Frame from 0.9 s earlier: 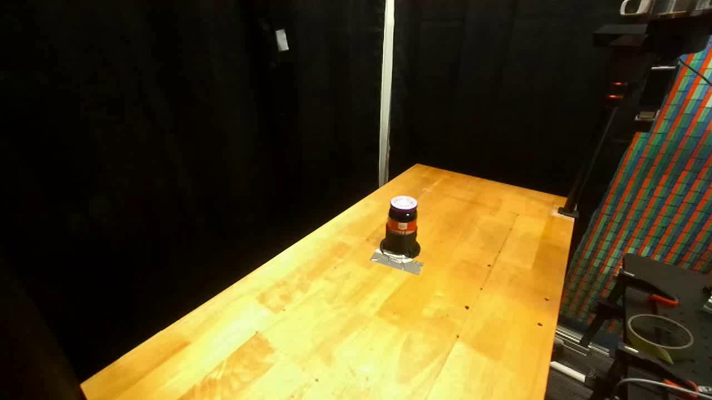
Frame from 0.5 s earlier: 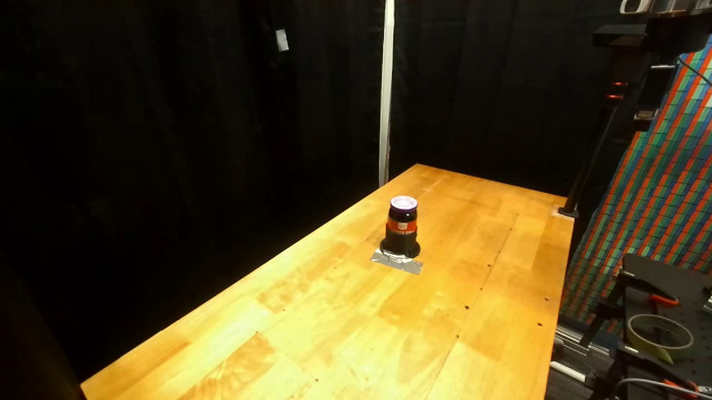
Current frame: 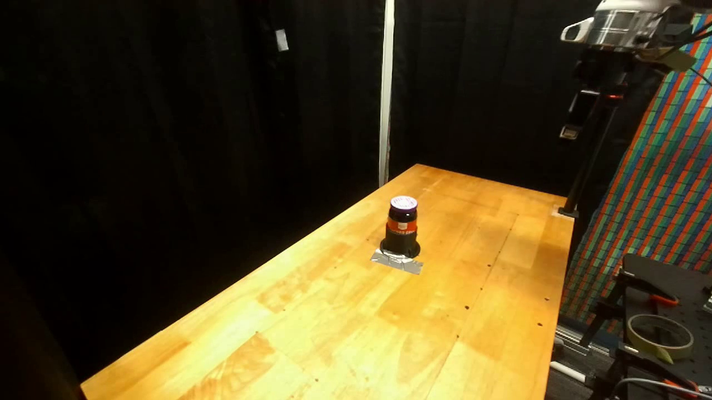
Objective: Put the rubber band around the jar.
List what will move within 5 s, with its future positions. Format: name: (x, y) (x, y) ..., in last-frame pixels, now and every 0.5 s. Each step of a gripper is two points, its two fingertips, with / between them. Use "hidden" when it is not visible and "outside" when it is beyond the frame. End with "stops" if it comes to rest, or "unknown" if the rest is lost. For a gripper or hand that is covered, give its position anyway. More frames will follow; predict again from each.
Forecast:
thin tan rubber band: (570, 137) (487, 179) (447, 190) (409, 198) (399, 201) (396, 208) (400, 214) (405, 217) (408, 219) (411, 219) (414, 218)
gripper: (565, 137)/(562, 147) (484, 177)/(484, 184) (426, 198)/(421, 208) (406, 191)/(398, 204) (398, 193)/(390, 205) (395, 202)/(387, 214) (403, 209)/(398, 223) (418, 210)/(418, 227) (431, 215)/(432, 233) (427, 221)/(428, 236) (438, 222)/(438, 226)

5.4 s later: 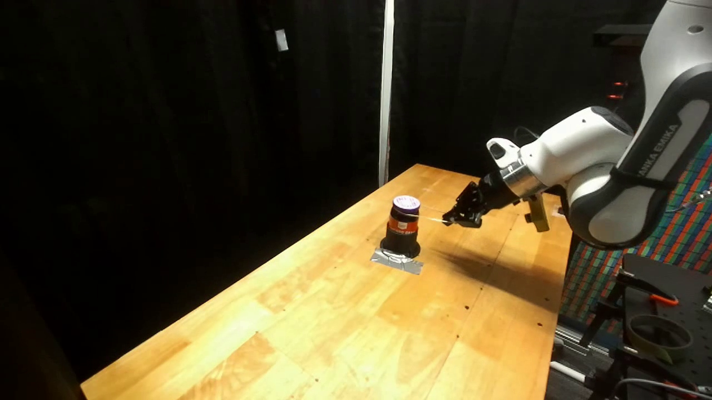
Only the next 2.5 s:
thin tan rubber band: (417, 217) (415, 221) (403, 219) stops
gripper: (444, 219)/(444, 223) (442, 232)/(441, 237) (426, 207)/(425, 212) (422, 195)/(420, 202) (442, 179)/(439, 203) (456, 145)/(453, 174)

